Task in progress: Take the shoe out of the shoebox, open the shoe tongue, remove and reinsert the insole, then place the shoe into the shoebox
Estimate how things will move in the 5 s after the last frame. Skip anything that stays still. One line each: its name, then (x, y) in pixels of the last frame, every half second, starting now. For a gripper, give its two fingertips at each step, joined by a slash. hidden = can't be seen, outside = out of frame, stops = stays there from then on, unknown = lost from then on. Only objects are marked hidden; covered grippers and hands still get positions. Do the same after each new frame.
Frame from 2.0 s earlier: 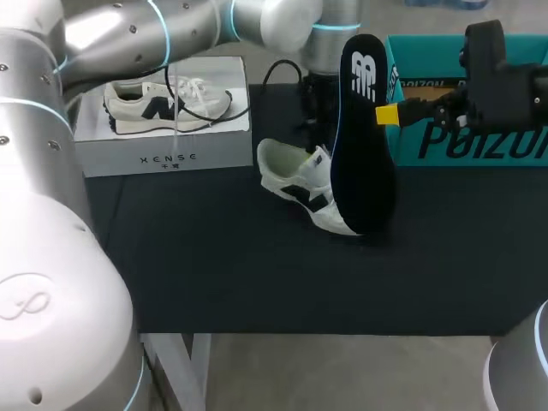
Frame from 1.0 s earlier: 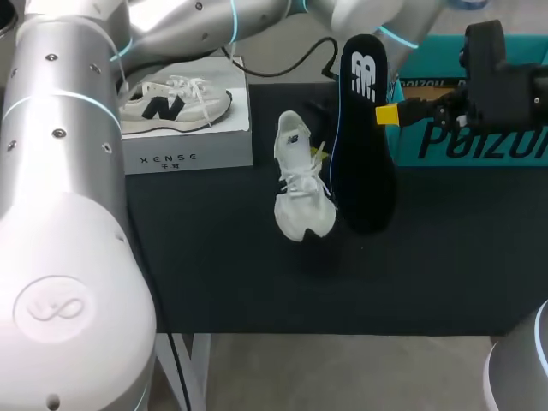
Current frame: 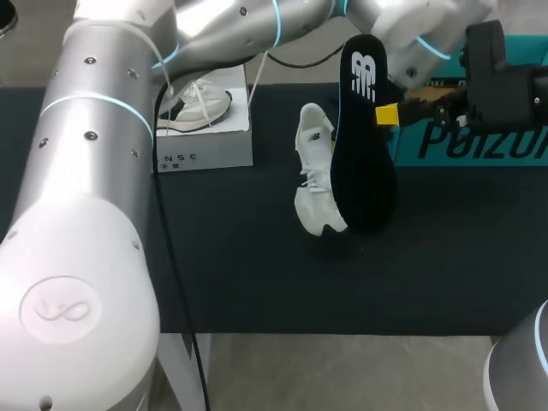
white sneaker: (323, 173) (328, 186) (327, 193) (318, 198) (314, 202) stops
robot's left gripper: (331, 154)/(330, 153) (334, 166)/(333, 165) (336, 172)/(335, 171) (324, 180)/(322, 179) (325, 184)/(318, 179) (331, 160)/(298, 152) (331, 141)/(298, 143) (326, 138)/(292, 143) stops

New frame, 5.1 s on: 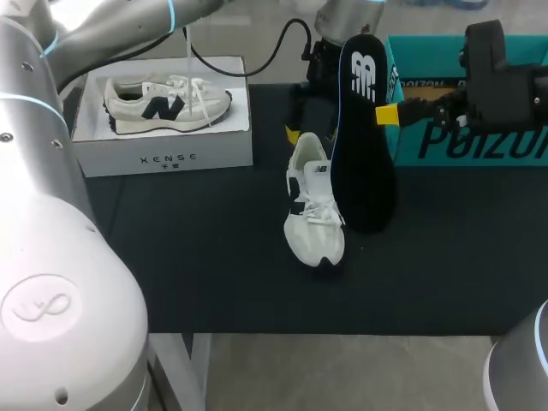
black and blue insole: (363, 139) (363, 139) (363, 139) (366, 127) (370, 108) (365, 100) (362, 98) (359, 91) (359, 78) (356, 76) (351, 76)
robot's left gripper: (327, 139)/(293, 143) (325, 111)/(287, 123) (298, 85)/(256, 104) (296, 79)/(255, 104) (290, 66)/(255, 96) (289, 55)/(263, 89) (299, 44)/(276, 81) (308, 46)/(290, 83) (321, 54)/(310, 89) (323, 62)/(311, 99) (329, 61)/(320, 95)
robot's right gripper: (377, 117)/(377, 116) (377, 117)/(377, 116) (377, 117)/(377, 116) (378, 118)/(379, 118) (389, 81)/(390, 82) (384, 70)/(384, 70) (382, 68)/(382, 69) (388, 64)/(388, 65) (377, 49)/(377, 50) (380, 19)/(380, 19) (368, 36)/(368, 37)

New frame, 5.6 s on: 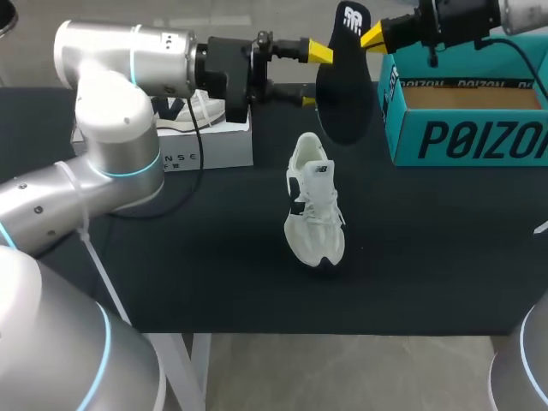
black and blue insole: (346, 76) (343, 77) (340, 79) (337, 80) (330, 77) (331, 79) (332, 80) (323, 70) (318, 59) (314, 44) (311, 44)
robot's left gripper: (332, 60)/(325, 93) (339, 79)/(337, 92) (340, 88)/(339, 90) (337, 90)/(337, 92) (331, 85)/(330, 87) (332, 83)/(331, 85) (334, 86)/(334, 88) (322, 69)/(322, 71) (320, 59)/(321, 62) (311, 39)/(312, 42) (313, 45)/(314, 48)
robot's right gripper: (361, 45)/(361, 45) (352, 45)/(352, 46) (353, 48)/(353, 49) (364, 27)/(368, 48) (382, 24)/(392, 68) (375, 42)/(385, 86) (379, 51)/(390, 95) (378, 49)/(389, 94) (374, 52)/(385, 96) stops

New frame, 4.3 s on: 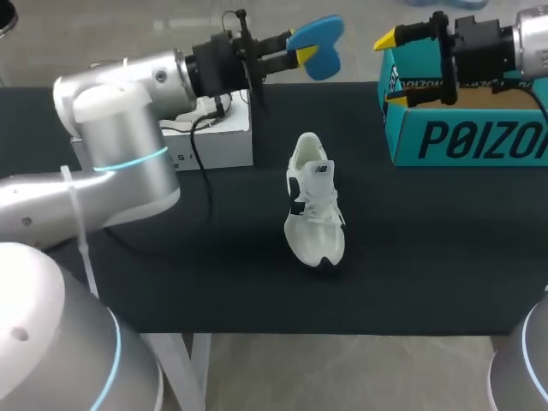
black and blue insole: (317, 46) (311, 41) (310, 47) (310, 53) (306, 59) (313, 66) (329, 85) (336, 87) (340, 88) (344, 89) (347, 89)
robot's left gripper: (316, 44)/(317, 47) (310, 36)/(311, 39) (314, 47)/(315, 48) (308, 41)/(308, 41) (302, 40)/(302, 40) (305, 43)/(304, 42) (325, 69)/(325, 67) (334, 69)/(334, 67) (339, 73)/(340, 70) (344, 74)/(344, 72) (347, 71)/(347, 69)
robot's right gripper: (374, 50)/(384, 94) (375, 50)/(384, 95) (377, 50)/(385, 96) (374, 52)/(383, 97) (374, 49)/(382, 94) (374, 41)/(392, 78) (376, 20)/(408, 44) (363, 27)/(406, 31) (339, 22)/(392, 26) (343, 20)/(399, 26) (325, 24)/(380, 28)

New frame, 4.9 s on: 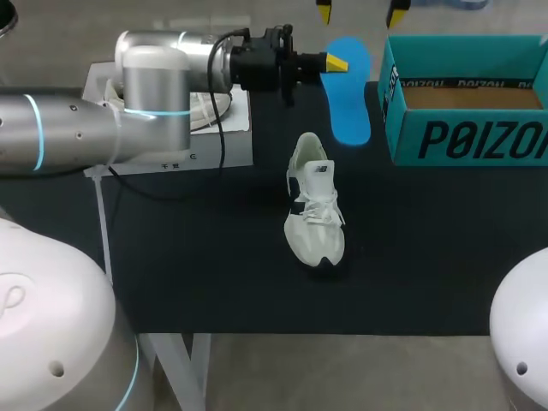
black and blue insole: (347, 89) (347, 91) (347, 93) (335, 85) (327, 73) (325, 62) (322, 50) (323, 42) (323, 42) (329, 41) (335, 40)
robot's left gripper: (346, 71)/(347, 69) (348, 73)/(348, 71) (346, 74)/(347, 72) (332, 68)/(332, 66) (325, 47)/(326, 46) (326, 53)/(327, 52) (323, 39)/(323, 40) (321, 44)/(322, 46) (322, 45)/(322, 47) (327, 30)/(326, 33) (333, 44)/(332, 46)
robot's right gripper: (328, 24)/(384, 27) (332, 28)/(386, 33) (334, 29)/(388, 34) (347, 8)/(396, 29) outside/(397, 34) outside/(391, 38) (385, 0)/(378, 46) (390, 5)/(375, 49) (390, 6)/(376, 51) (395, 6)/(383, 56) (386, 8)/(374, 58)

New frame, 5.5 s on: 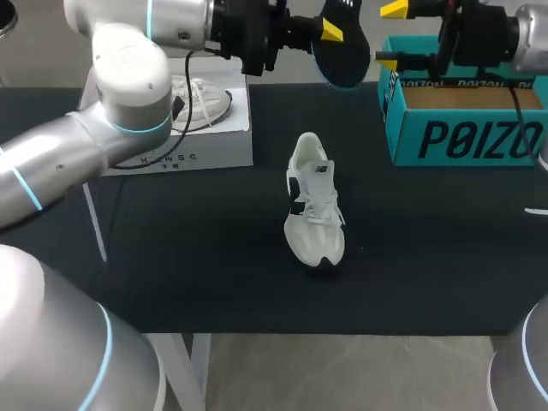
black and blue insole: (341, 39) (355, 34) (361, 34) (361, 30) (357, 25) (349, 27) (341, 29) (337, 32) (329, 53) (321, 75) (314, 92)
robot's left gripper: (341, 42)/(340, 44) (358, 40)/(357, 42) (362, 40)/(362, 42) (351, 24)/(347, 55) (301, 33)/(287, 83) (254, 35)/(240, 84) (239, 41)/(230, 91) stops
robot's right gripper: (379, 15)/(374, 54) (373, 23)/(369, 46) (371, 38)/(371, 41) (370, 33)/(370, 36) (364, 34)/(364, 36) (357, 40)/(358, 41) (347, 44)/(348, 45) (340, 44)/(341, 45) (334, 77)/(334, 77) (327, 93)/(328, 93) (321, 116)/(322, 115)

